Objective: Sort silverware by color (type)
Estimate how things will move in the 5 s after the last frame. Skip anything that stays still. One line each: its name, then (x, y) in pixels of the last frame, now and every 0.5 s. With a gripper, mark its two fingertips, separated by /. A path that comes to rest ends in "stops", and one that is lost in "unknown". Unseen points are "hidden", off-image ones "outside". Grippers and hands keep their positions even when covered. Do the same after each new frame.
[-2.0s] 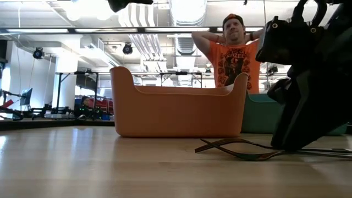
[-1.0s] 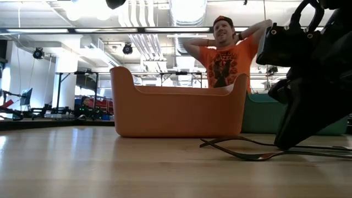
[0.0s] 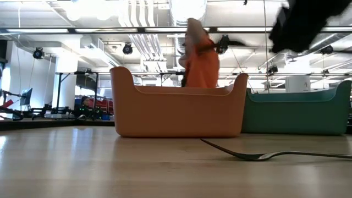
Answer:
dark metal fork: (265, 48) (212, 44) (188, 81) (184, 97) (181, 98) hidden hidden hidden hidden hidden hidden
robot's left gripper: outside outside outside outside (60, 33)/(68, 28) outside/(4, 39) outside outside outside outside outside
robot's right gripper: (272, 51)/(272, 52) (202, 37)/(202, 37) (190, 87)/(190, 88) (183, 100)/(183, 100) (179, 99)/(179, 99) (177, 98)/(178, 98) (178, 70)/(180, 73) (175, 35)/(178, 39) stops

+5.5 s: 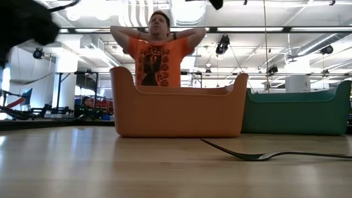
wooden-handled utensil: (12, 81) (34, 53) (79, 28) (125, 22) (138, 33) (140, 38) (162, 42) (164, 60) (172, 68) (176, 84) hidden
robot's left gripper: outside (44, 58)/(44, 58) (90, 32)/(90, 32) (133, 19)/(134, 18) (146, 31)/(146, 31) (144, 33)/(144, 33) (172, 28)/(172, 28) (170, 52)/(170, 52) (178, 60)/(178, 60) (178, 79)/(178, 80) (173, 95)/(173, 95)
robot's right gripper: outside/(184, 2) outside outside outside outside outside outside outside outside outside outside

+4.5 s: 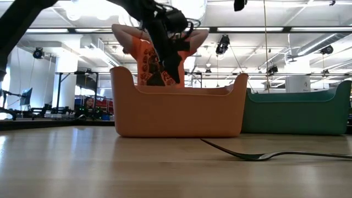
robot's left gripper: (178, 79)/(178, 80) (173, 95)/(173, 95) (172, 99)/(172, 99) (174, 102)/(174, 102) (174, 100)/(175, 101) (172, 71)/(174, 71) (165, 48)/(168, 47) (157, 37)/(160, 33) (154, 13)/(156, 7) (133, 15)/(134, 10) (132, 13)/(133, 7)
robot's right gripper: outside outside outside outside/(213, 3) outside/(213, 3) outside/(213, 4) (213, 6)/(215, 10) (210, 10)/(211, 14) (223, 12)/(224, 17) outside (335, 41)/(323, 47)

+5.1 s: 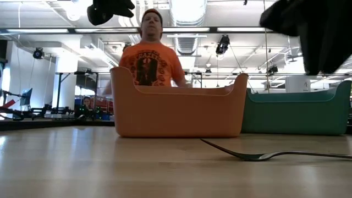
silver metal fork: (275, 153) (275, 153) (275, 153) (275, 154) (274, 154) (273, 156) (274, 154) (280, 133) (253, 53) (209, 11) hidden
robot's left gripper: (132, 14)/(133, 8) (134, 17)/(135, 11) (134, 17)/(135, 11) (135, 15)/(136, 9) (136, 14)/(137, 8) (136, 14)/(137, 8) (136, 14)/(137, 8) (136, 14)/(137, 8) (136, 13)/(137, 7) (137, 13)/(138, 7) outside
robot's right gripper: (327, 69)/(316, 72) (304, 126)/(293, 125) (301, 126)/(277, 123) (307, 150)/(281, 142) (300, 152)/(278, 145) (297, 164)/(281, 158) (288, 163)/(286, 163) (293, 136)/(292, 136) (247, 69)/(247, 69) outside (181, 41)/(181, 41)

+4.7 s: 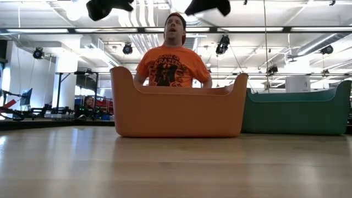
robot's left gripper: (133, 10)/(134, 4) outside outside outside outside (94, 2)/outside (81, 29)/(81, 23) (83, 30)/(82, 25) (87, 62)/(86, 59) (88, 63)/(87, 59) (87, 67)/(87, 64)
robot's right gripper: (187, 13)/(187, 13) (177, 60)/(177, 61) (179, 105)/(179, 105) (177, 110)/(177, 110) (170, 91)/(170, 92) (191, 40)/(191, 43) (216, 25)/(216, 30) (236, 33)/(236, 36) (251, 46)/(252, 49) (263, 54)/(263, 56) (270, 47)/(270, 49)

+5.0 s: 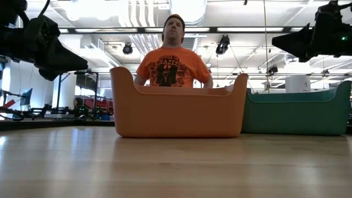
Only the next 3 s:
robot's right gripper: (270, 47)/(270, 49) (269, 64)/(269, 66) stops

